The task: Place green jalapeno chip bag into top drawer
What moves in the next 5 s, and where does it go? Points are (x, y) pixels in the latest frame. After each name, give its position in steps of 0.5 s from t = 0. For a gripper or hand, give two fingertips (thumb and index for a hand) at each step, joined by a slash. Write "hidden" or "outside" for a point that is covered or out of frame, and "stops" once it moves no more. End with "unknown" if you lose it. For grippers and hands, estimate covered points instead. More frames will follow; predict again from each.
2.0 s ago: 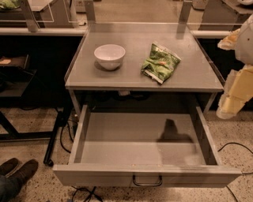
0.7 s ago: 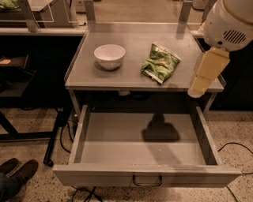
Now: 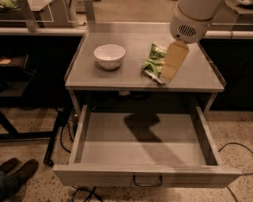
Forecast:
robot gripper with yellow fingers: (164, 81)/(173, 44) (155, 76)/(164, 42) (132, 63)/(141, 36) (133, 64)/(142, 37) (134, 67)/(143, 41) (136, 68)/(145, 43) (139, 72)/(150, 48) (148, 75)/(158, 53) (149, 75)/(158, 54) (153, 71)/(158, 62) (155, 66)/(158, 61)
human hand: outside outside outside (3, 130)/(19, 124) (11, 127)/(30, 122) (20, 134)/(37, 130) (22, 147)/(43, 144) (14, 150)/(32, 146) outside outside outside

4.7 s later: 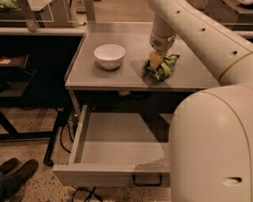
green jalapeno chip bag: (161, 65) (160, 63) (163, 57) (170, 53) (175, 54) (180, 58) (184, 69) (184, 78) (172, 95) (159, 114) (155, 120)
robot gripper with yellow fingers: (154, 70)/(157, 64) (156, 64)/(159, 60) (162, 56)/(163, 52) (172, 50)/(171, 45) (178, 51)/(176, 46) (183, 54)/(181, 50) (188, 65)/(186, 60) (189, 74)/(187, 68) (177, 90)/(175, 85) (164, 109)/(161, 103) (159, 115)/(156, 109)

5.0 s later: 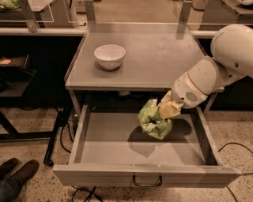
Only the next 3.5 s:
green jalapeno chip bag: (155, 120) (154, 129) (153, 135) (153, 141) (152, 145) (151, 145) (151, 145) (148, 147)
robot gripper with yellow fingers: (159, 115)/(156, 109) (157, 125)/(155, 119) (156, 131)/(154, 126) (155, 137)/(153, 132) (154, 141)/(152, 136) (153, 141)/(152, 136) (153, 142)/(151, 136) (151, 146)/(151, 136)

